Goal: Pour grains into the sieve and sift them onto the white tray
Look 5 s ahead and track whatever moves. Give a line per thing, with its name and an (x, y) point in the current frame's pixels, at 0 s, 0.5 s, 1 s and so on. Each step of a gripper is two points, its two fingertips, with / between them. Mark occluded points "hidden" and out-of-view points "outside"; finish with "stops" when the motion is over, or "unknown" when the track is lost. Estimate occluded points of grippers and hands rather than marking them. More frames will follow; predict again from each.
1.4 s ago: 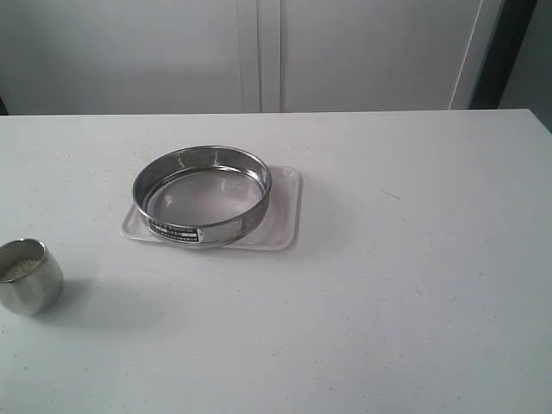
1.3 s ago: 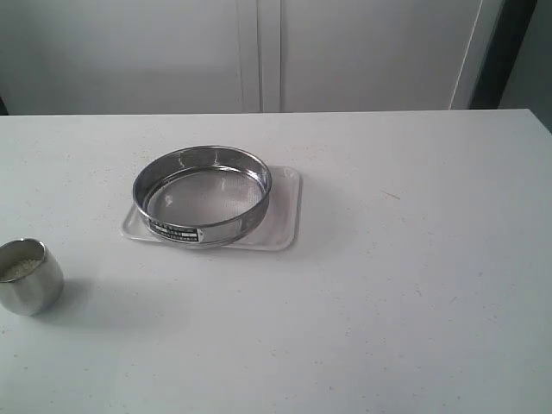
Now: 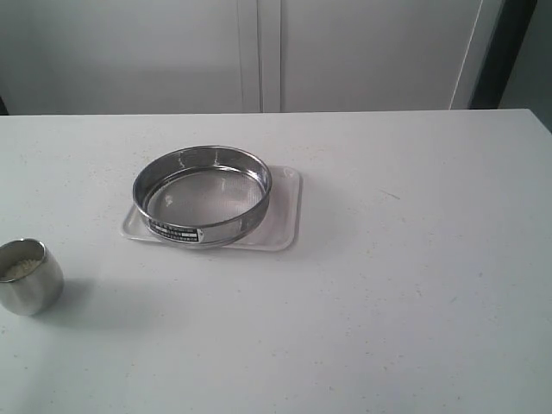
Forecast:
robot's left gripper: outside outside outside outside outside outside outside (7, 309)/(10, 310) outside/(44, 312) outside/(45, 311) outside/(46, 309)

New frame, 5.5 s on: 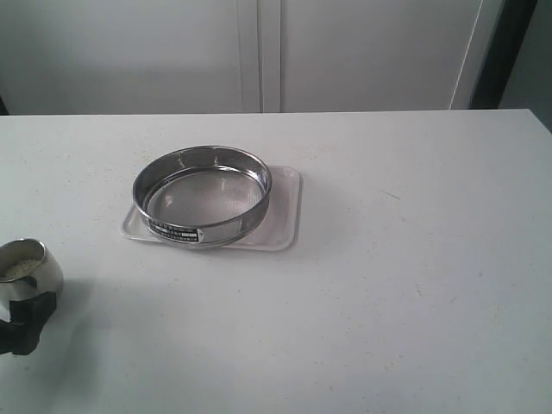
small steel cup: (28, 277) (28, 277) (28, 277) (28, 277) (30, 273) (34, 267) (35, 264) (35, 263) (39, 258) (22, 230) (5, 212)
robot's left gripper: outside/(51, 289) outside/(53, 273) outside/(59, 269) outside/(68, 272) (6, 270)/(75, 269) (17, 266)/(74, 264) (22, 266)/(77, 265) (22, 266)/(77, 265) (26, 258)/(80, 259) (7, 235)/(64, 233) outside/(44, 222)

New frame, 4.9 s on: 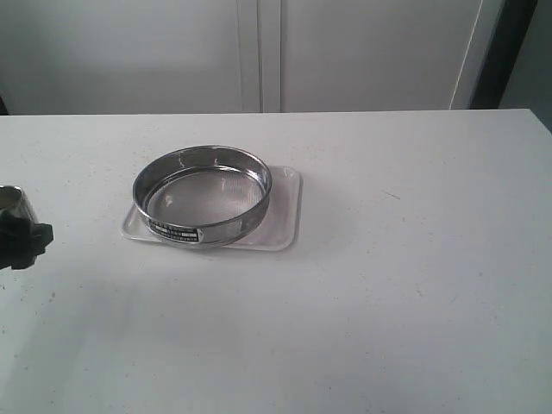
small steel cup: (6, 220) (0, 181) (9, 152) (33, 127) (99, 116) (130, 128) (157, 138) (165, 135) (173, 133) (178, 133) (172, 137)
robot's left gripper: outside/(49, 225) outside/(26, 190) outside/(49, 164) (2, 127)/(67, 144) (82, 111)/(133, 142) (119, 104)/(156, 148) (155, 116)/(175, 166) (167, 98)/(175, 153) (164, 97)/(171, 152) (181, 98)/(185, 153) (191, 111)/(187, 164)

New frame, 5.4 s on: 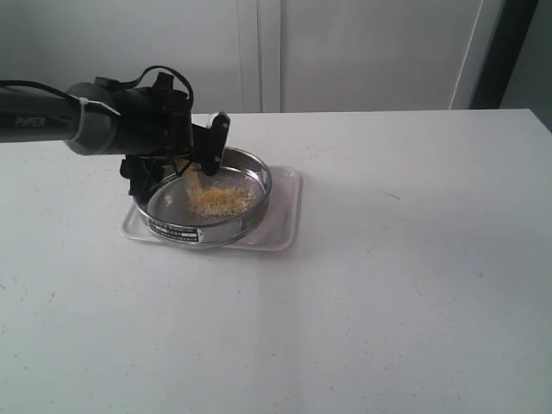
small steel cup: (167, 141) (157, 142) (173, 144) (182, 142) (185, 140) (195, 138) (181, 142) (168, 147) (166, 149) (171, 149) (177, 147)
robot's left gripper: (154, 111)/(150, 165) (125, 112)/(121, 167) (187, 110)/(183, 164) (182, 103)/(172, 156) (186, 94)/(171, 145) (205, 86)/(184, 136) (173, 81)/(145, 129) (164, 107)/(125, 150) (155, 114)/(116, 159) (153, 112)/(116, 159) (174, 109)/(140, 157)

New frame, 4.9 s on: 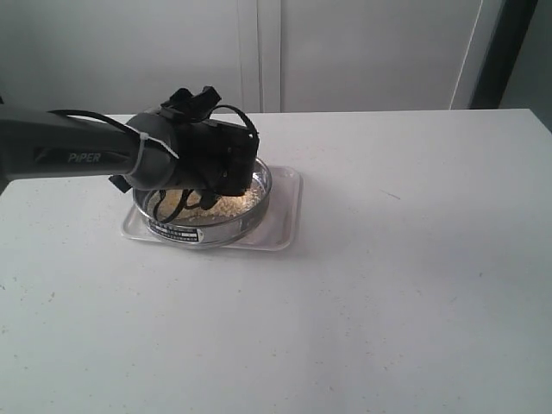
small steel cup: (178, 148) (167, 145) (163, 142) (166, 140) (137, 143) (108, 145) (87, 162) (76, 170) (46, 172) (28, 195) (35, 213)
robot's left gripper: (170, 109)/(134, 156) (147, 103)/(116, 154) (140, 105)/(117, 160) (135, 115)/(152, 173) (103, 121)/(158, 148) (85, 150)/(140, 155) (66, 173)/(124, 176) (59, 195)/(118, 198) (31, 180)/(96, 185) outside/(70, 205) (12, 202)/(81, 205)

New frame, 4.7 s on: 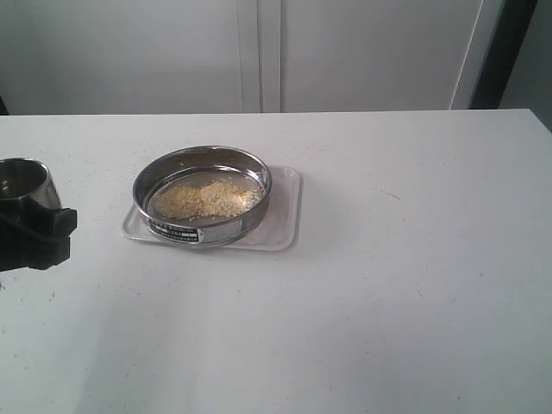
small steel cup: (26, 207) (41, 217) (68, 245) (96, 272) (108, 282) (109, 281) (106, 283) stops
robot's left gripper: (2, 205)/(72, 206) (24, 212)/(90, 213) (75, 237)/(133, 248) (97, 268)/(149, 283) (101, 277)/(152, 293) (100, 276)/(151, 292) (95, 279)/(152, 297) (91, 252)/(150, 272) (85, 212)/(142, 230) (95, 210)/(98, 211) (41, 258)/(44, 258)

